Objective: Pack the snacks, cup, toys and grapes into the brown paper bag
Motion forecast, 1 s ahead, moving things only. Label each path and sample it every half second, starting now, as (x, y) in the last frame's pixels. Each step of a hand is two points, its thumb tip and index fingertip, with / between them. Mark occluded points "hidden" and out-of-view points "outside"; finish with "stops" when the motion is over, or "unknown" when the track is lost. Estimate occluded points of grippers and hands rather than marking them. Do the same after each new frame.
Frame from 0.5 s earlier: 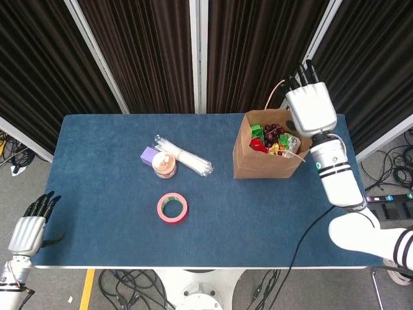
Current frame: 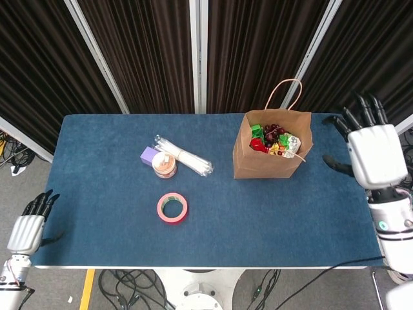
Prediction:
left robot hand: (63, 233)/(59, 194) (63, 228)/(59, 190) (66, 224)/(63, 187)
right robot hand: (323, 157)/(326, 119) (351, 235)/(353, 207) (335, 235)/(335, 198)

